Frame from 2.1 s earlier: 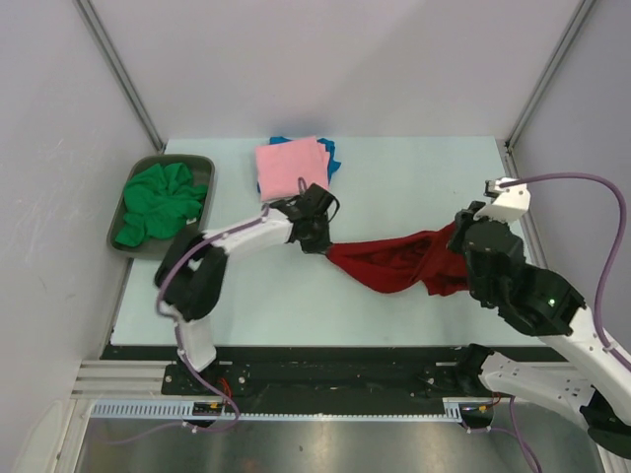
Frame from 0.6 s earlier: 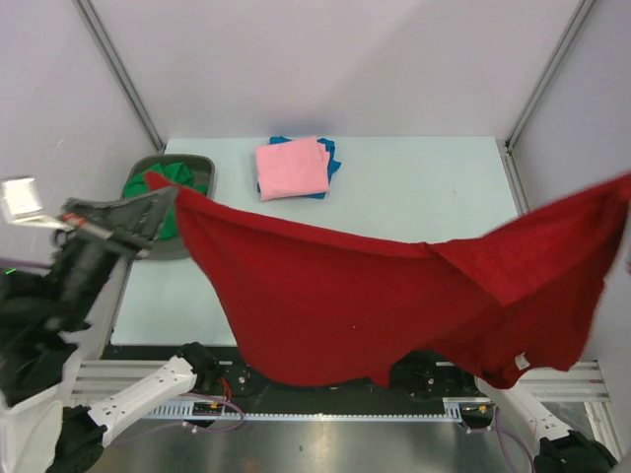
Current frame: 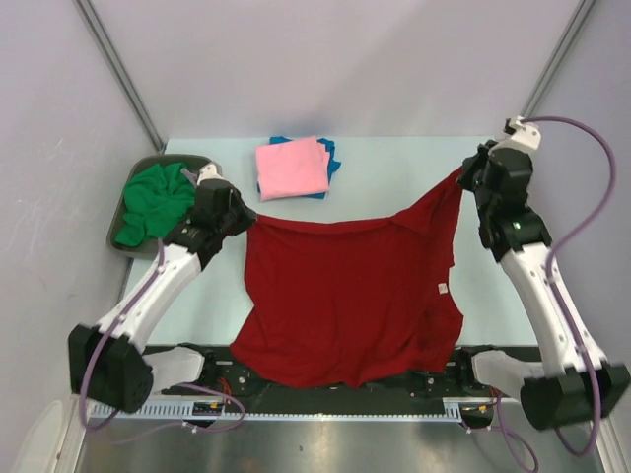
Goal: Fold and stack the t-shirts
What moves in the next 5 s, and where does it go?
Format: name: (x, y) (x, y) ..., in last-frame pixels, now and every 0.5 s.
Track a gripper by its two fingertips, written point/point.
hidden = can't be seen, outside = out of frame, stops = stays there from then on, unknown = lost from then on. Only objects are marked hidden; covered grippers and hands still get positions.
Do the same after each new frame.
red t-shirt: (351, 294) (345, 284) (342, 263) stops
robot's left gripper: (254, 213)/(254, 213) (256, 186)/(256, 186) (241, 168)/(260, 149) (227, 196)/(247, 173) (263, 232)/(289, 216) (262, 245)/(289, 231) (262, 248)/(289, 235) (262, 250)/(289, 236) (261, 250)/(289, 237) (256, 258)/(284, 245) (262, 263)/(289, 251)
robot's right gripper: (469, 160)/(469, 160) (442, 159)/(442, 159) (411, 109)/(434, 127) (418, 131)/(443, 147) (385, 183)/(406, 199) (379, 191)/(395, 207) (386, 195)/(393, 202) (387, 185)/(387, 185) (336, 148)/(355, 160) (392, 139)/(419, 150) (430, 225)/(461, 239)

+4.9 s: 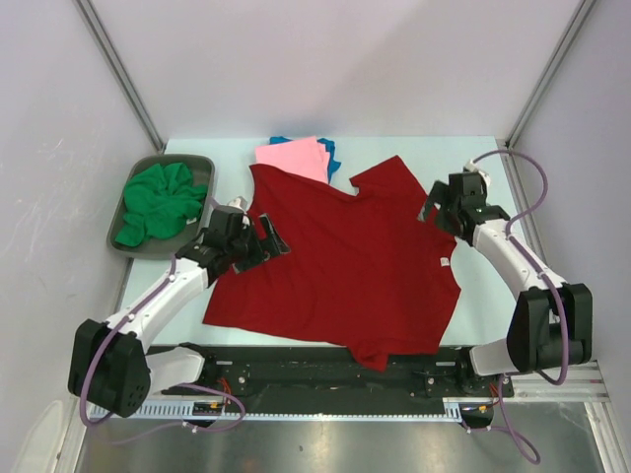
red t-shirt: (342, 262) (342, 262) (342, 262) (346, 259) (351, 255) (355, 251) stops
robot's left gripper: (260, 261)/(288, 249) (264, 265)/(290, 253) (261, 267)/(288, 254) (260, 267)/(286, 253) (260, 267)/(286, 253) (259, 263)/(285, 251) (310, 294)/(334, 292) (371, 341)/(397, 349) (391, 349)/(416, 354) (405, 344)/(424, 345) (407, 339)/(413, 339)
robot's right gripper: (424, 216)/(455, 229) (440, 241)/(470, 255) (443, 238)/(458, 246) (453, 231)/(453, 231) (463, 208)/(466, 210) (447, 182)/(479, 197) (408, 283)/(441, 295) (425, 297)/(457, 316) (437, 289)/(466, 312) (441, 287)/(469, 310) (442, 285)/(470, 308)

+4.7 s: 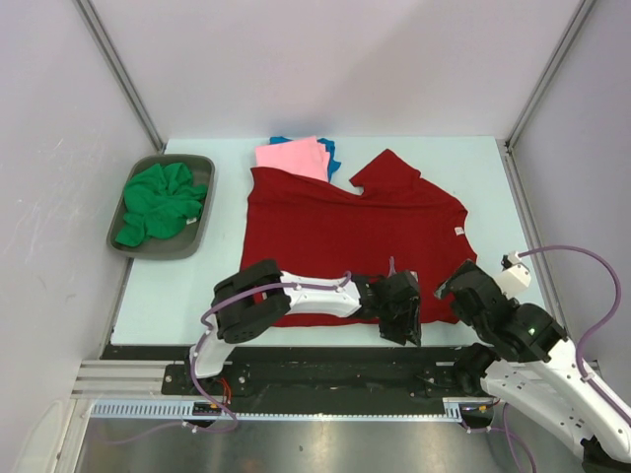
red t-shirt: (355, 251) (355, 251) (355, 251) (355, 250) (354, 248) (351, 244) (348, 240) stops
robot's left gripper: (406, 342)/(420, 343) (403, 334)/(426, 334) (380, 332)/(412, 340) (384, 327)/(398, 331) (394, 329)/(394, 329) (401, 272)/(401, 272) (394, 265)/(394, 265) (375, 257)/(375, 257) (371, 266)/(371, 266) stops
robot's right gripper: (441, 286)/(469, 309) (441, 285)/(469, 308) (441, 282)/(469, 304) (447, 277)/(474, 299) (445, 279)/(473, 301) (443, 284)/(472, 305) (418, 292)/(449, 308) (407, 300)/(438, 314) (404, 288)/(433, 302) (401, 296)/(430, 309) (408, 297)/(438, 311)

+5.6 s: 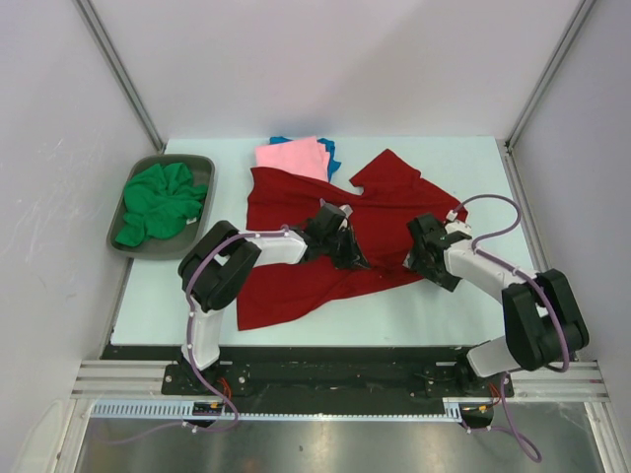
red t-shirt: (346, 238) (346, 238) (346, 238) (346, 238) (346, 238) (346, 238) (349, 243) (353, 249) stops
robot's left gripper: (368, 266)/(368, 266) (368, 269)/(368, 269) (367, 271)/(367, 271) (367, 271)/(367, 271) (367, 272)/(367, 272) (367, 272)/(367, 272) (394, 294)/(394, 294) (407, 345)/(409, 346) (386, 335)/(414, 347) (300, 257)/(326, 256) (281, 276)/(307, 267)
robot's right gripper: (416, 268)/(445, 284) (416, 266)/(433, 275) (410, 272)/(420, 277) (415, 274)/(426, 279) (418, 274)/(429, 279) (424, 275)/(424, 275) (425, 277)/(425, 277) (431, 319)/(431, 319) (396, 289)/(430, 306) (421, 246)/(452, 263) (415, 221)/(442, 239)

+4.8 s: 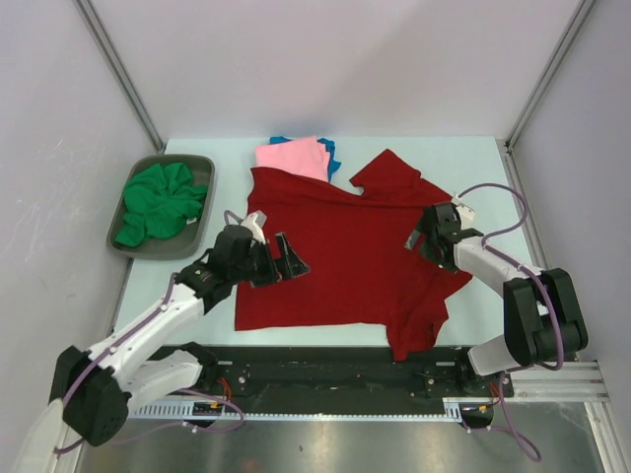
robot's left gripper: (282, 275)/(308, 268) (275, 269)/(300, 257) (268, 266)/(293, 251) (271, 260)/(295, 246) (272, 261)/(296, 246) (262, 248)/(287, 232) (252, 284)/(278, 268) (248, 316)/(271, 295) (240, 317)/(262, 295) (240, 306)/(264, 284) (242, 297)/(267, 277)
robot's right gripper: (414, 246)/(442, 262) (413, 208)/(438, 226) (419, 181)/(439, 201) (395, 156)/(410, 173) (382, 153)/(402, 168) (434, 146)/(461, 163) (439, 239)/(470, 257) (432, 266)/(461, 287) (435, 236)/(460, 257) (438, 196)/(457, 217) (440, 177)/(460, 196)

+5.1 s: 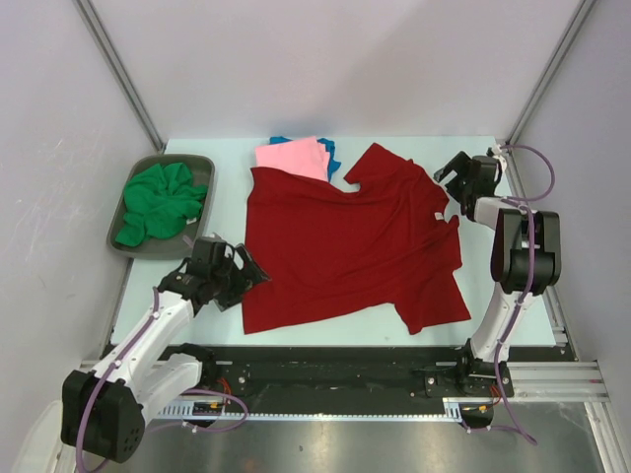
robot's left gripper: (242, 297)/(268, 278) (243, 295)/(268, 275) (243, 294)/(268, 275) (244, 293)/(268, 273) (242, 290)/(268, 272) (235, 266)/(263, 249) (245, 270)/(272, 255) (247, 271)/(273, 256) (248, 279)/(273, 264) (248, 291)/(274, 276) (249, 294)/(275, 280)
robot's right gripper: (437, 174)/(457, 192) (431, 177)/(447, 191) (424, 192)/(425, 192) (450, 199)/(450, 199) (455, 190)/(475, 211) (472, 144)/(499, 167) (443, 172)/(475, 189) (453, 230)/(480, 251) (435, 262)/(462, 283) (438, 283)/(465, 305) (436, 302)/(460, 320)

